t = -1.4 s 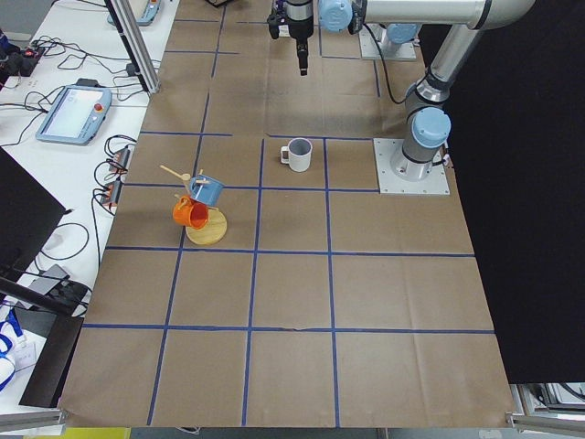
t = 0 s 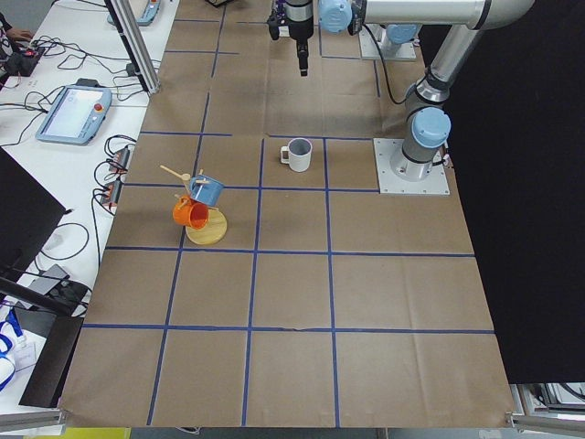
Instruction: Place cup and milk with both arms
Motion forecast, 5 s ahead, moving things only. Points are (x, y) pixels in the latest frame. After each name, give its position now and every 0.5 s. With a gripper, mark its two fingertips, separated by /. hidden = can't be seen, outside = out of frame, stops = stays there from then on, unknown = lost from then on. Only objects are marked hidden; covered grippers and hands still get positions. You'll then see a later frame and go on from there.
white mug: (298, 155) (298, 155) (298, 155) (298, 155) (298, 155) (298, 155) (298, 155) (298, 153) (288, 139) (270, 115) (252, 92)
robot's left gripper: (304, 76)/(303, 58) (305, 77)/(304, 60) (302, 96)/(303, 77) (299, 132)/(299, 113) (294, 154)/(295, 134) (296, 161)/(296, 141) (301, 164)/(301, 145) (303, 161)/(303, 155) (299, 157)/(299, 157) (281, 129)/(281, 129) (247, 88)/(247, 87)

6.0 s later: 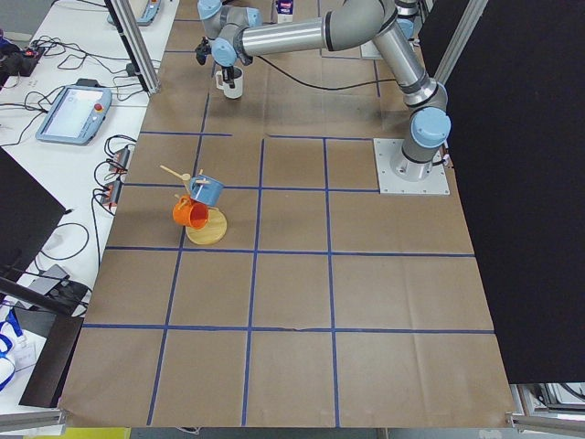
blue and white milk carton: (285, 17) (285, 17) (285, 17) (285, 17) (285, 17) (285, 17) (285, 17) (285, 17) (281, 14) (273, 8) (265, 2)
robot's left gripper: (234, 87)/(234, 86) (234, 90)/(234, 88) (235, 87)/(237, 72) (265, 72)/(267, 56) (305, 72)/(304, 54) stops
robot's right gripper: outside outside outside outside outside outside outside (285, 3)/outside (285, 4)/outside outside outside

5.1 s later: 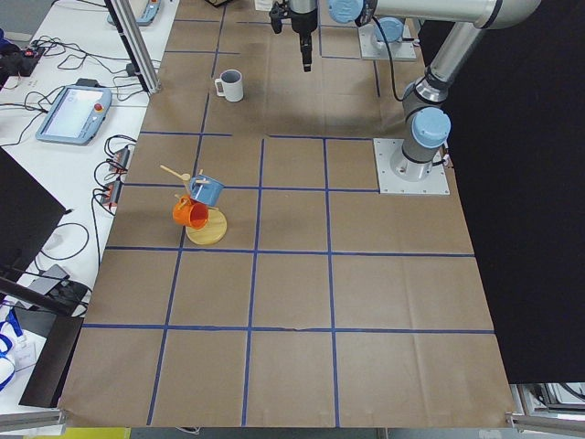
blue and white milk carton: (263, 0) (244, 15) (224, 30) (222, 43) (225, 55) stops
robot's right gripper: outside outside (219, 21)/(221, 15) (213, 38)/(215, 32) (222, 52)/(224, 45) (223, 52)/(226, 41) (219, 27)/(220, 13) outside outside outside outside

